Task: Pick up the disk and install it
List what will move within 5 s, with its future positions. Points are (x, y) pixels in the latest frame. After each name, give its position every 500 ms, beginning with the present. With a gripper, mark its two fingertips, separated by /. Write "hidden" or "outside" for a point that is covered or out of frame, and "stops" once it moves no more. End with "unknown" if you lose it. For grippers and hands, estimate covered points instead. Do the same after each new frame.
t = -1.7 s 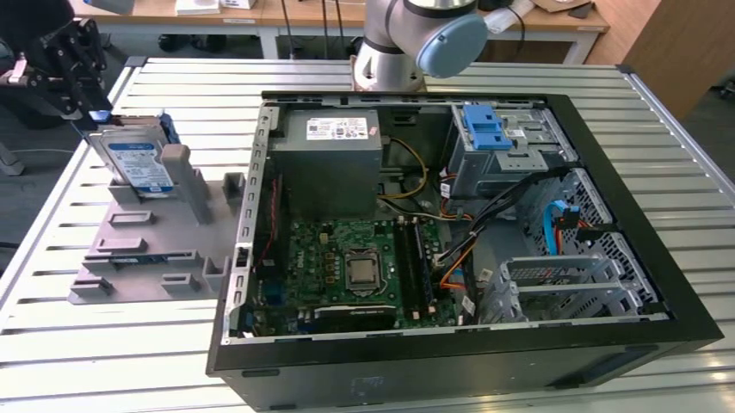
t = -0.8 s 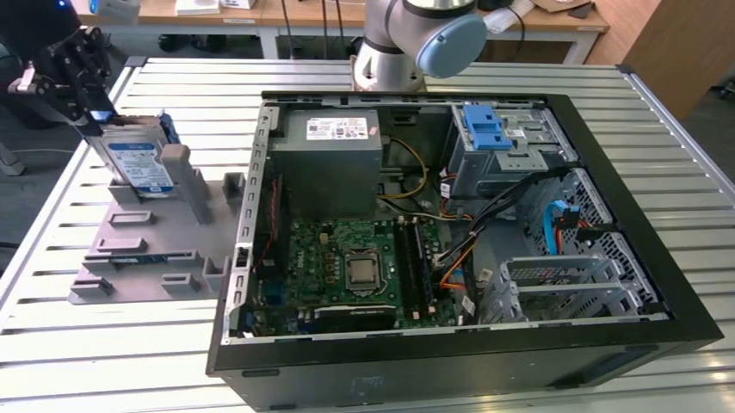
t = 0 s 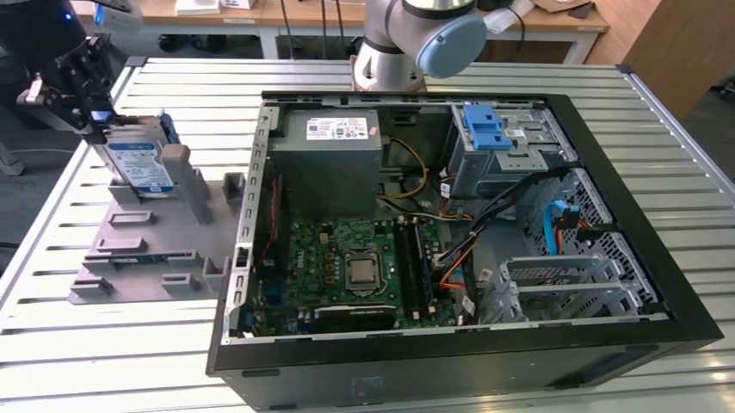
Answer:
black two-finger gripper: (98, 145)/(109, 123) (100, 146)/(111, 125) (102, 148)/(112, 127) (105, 150)/(114, 130) (105, 150)/(113, 132) (105, 149)/(112, 135) stops

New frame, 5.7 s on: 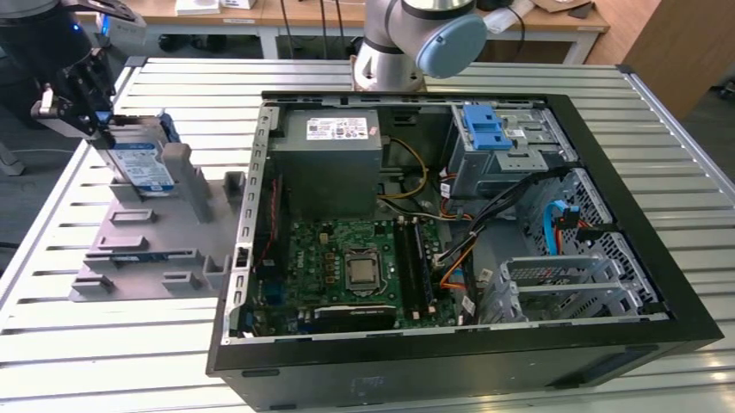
hard drive in blue caddy: (140, 155) (139, 154) (139, 152) (138, 151) (137, 148) (135, 145) (133, 142) (131, 139) (129, 137) stops
black two-finger gripper: (107, 149)/(110, 139) (106, 148)/(109, 138) (104, 147)/(108, 136) (103, 145)/(106, 135) (101, 142)/(105, 132) (99, 139)/(102, 129) (96, 136)/(100, 125) (94, 132)/(98, 122) (92, 130)/(96, 119) stops

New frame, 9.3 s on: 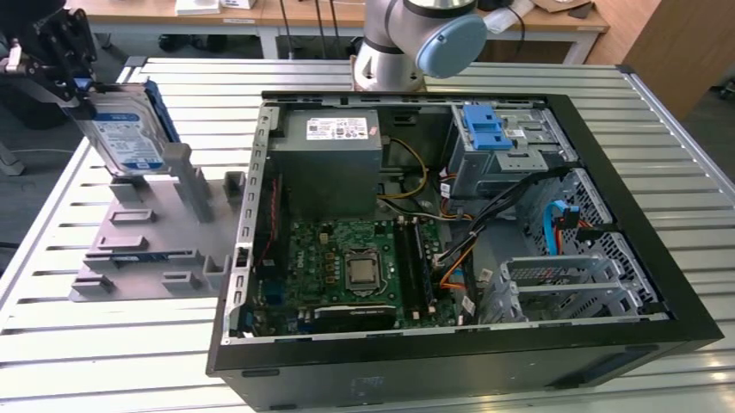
black two-finger gripper: (85, 119)/(88, 109) (84, 118)/(88, 108) (84, 117)/(87, 107) (83, 116)/(87, 106) (83, 115)/(86, 105) (82, 114)/(86, 103) (81, 112)/(85, 102) (80, 111)/(84, 101) stops

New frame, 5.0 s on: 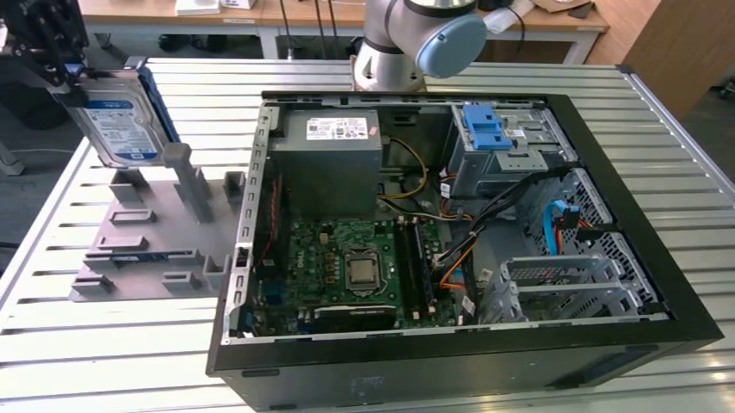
hard drive in blue caddy: (117, 116) (116, 114) (115, 112) (114, 110) (113, 107) (112, 104) (110, 102) stops
black two-finger gripper: (77, 107)/(80, 96) (76, 105)/(80, 95) (75, 103)/(78, 93) (72, 100)/(76, 89) (70, 97)/(74, 86) (68, 94)/(73, 84) (67, 92)/(71, 81) (66, 90)/(70, 80) stops

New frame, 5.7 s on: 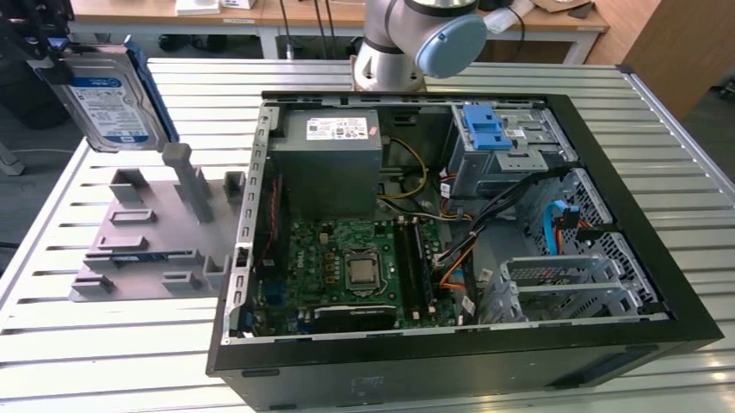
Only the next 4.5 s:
hard drive in blue caddy: (107, 95) (106, 94) (105, 92) (105, 89) (104, 88) (103, 86) (102, 85) (101, 83) stops
black two-finger gripper: (62, 84)/(67, 73) (60, 82)/(65, 72) (59, 80)/(63, 69) (57, 77)/(62, 67) (56, 75)/(61, 65) (55, 73)/(59, 63) (53, 71)/(58, 61) (52, 69)/(57, 59) (50, 67)/(55, 56) (48, 64)/(53, 54)

